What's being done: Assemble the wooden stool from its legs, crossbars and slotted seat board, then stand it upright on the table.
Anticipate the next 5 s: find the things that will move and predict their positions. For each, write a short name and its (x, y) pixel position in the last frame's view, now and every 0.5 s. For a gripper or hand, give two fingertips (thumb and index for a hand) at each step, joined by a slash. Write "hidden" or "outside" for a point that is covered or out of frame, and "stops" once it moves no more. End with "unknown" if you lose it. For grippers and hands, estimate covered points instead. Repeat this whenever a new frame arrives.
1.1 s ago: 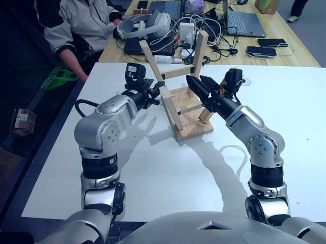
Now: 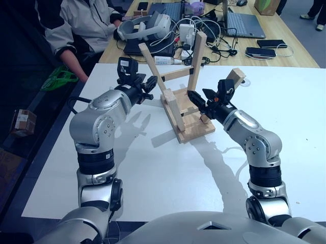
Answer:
wooden stool: (188, 94) (187, 94) (187, 94) (183, 97) (184, 97) (183, 98) (183, 99) (184, 99) (184, 96) (185, 94) (197, 79)
left gripper: (146, 74)/(156, 77) (137, 76)/(149, 77) (139, 90)/(151, 90) (113, 75)/(126, 74) (126, 80)/(141, 78) (135, 83)/(150, 83) (148, 73)/(162, 79) (156, 65)/(168, 74) (147, 72)/(158, 79) (138, 79)/(149, 83) (145, 89)/(155, 93)
right gripper: (187, 91)/(202, 89) outside (239, 57)/(244, 59) (225, 63)/(230, 64) (223, 86)/(235, 82) (220, 97)/(234, 89) (221, 91)/(234, 83) (219, 89)/(230, 82) (207, 100)/(217, 92) (196, 111)/(203, 103) (227, 91)/(239, 86)
human hand on the right: (124, 25)/(127, 28) (123, 23)/(127, 26) (123, 23)/(127, 26) (123, 23)/(127, 26) (123, 23)/(127, 26) (128, 20)/(134, 20) (133, 20)/(141, 18) (134, 22)/(143, 19) (133, 20)/(142, 17) stops

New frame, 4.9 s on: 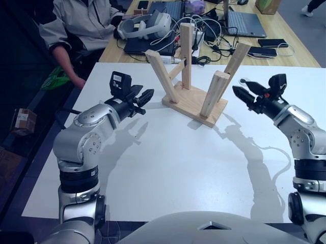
wooden stool: (197, 79) (197, 79) (196, 80) (200, 81) (206, 84) (208, 85) (208, 83) (205, 79) (201, 75) (196, 71) (192, 68)
left gripper: (143, 85)/(154, 89) (152, 103)/(161, 107) (153, 103)/(162, 107) (152, 100)/(161, 105) (146, 94)/(156, 97) (140, 95)/(150, 92) (143, 96)/(154, 94) (147, 95)/(157, 93) (148, 93)/(159, 91) (149, 92)/(159, 90) (149, 90)/(159, 89)
right gripper: (232, 86)/(245, 82) (205, 111)/(216, 103) (200, 106)/(210, 100) (210, 89)/(217, 87) (219, 87)/(224, 88) (224, 92)/(228, 96) (215, 88)/(212, 105) (212, 78)/(211, 95) (210, 74)/(213, 86) (209, 74)/(217, 78) (206, 74)/(219, 72)
human hand on the left: (88, 83)/(86, 91) (90, 83)/(89, 90) (90, 83)/(89, 90) (90, 83)/(89, 90) (90, 83)/(89, 90) (90, 83)/(88, 90) (89, 81)/(88, 89) (90, 82)/(88, 90) (90, 82)/(88, 90) (90, 82)/(88, 89) (92, 54)/(94, 60)

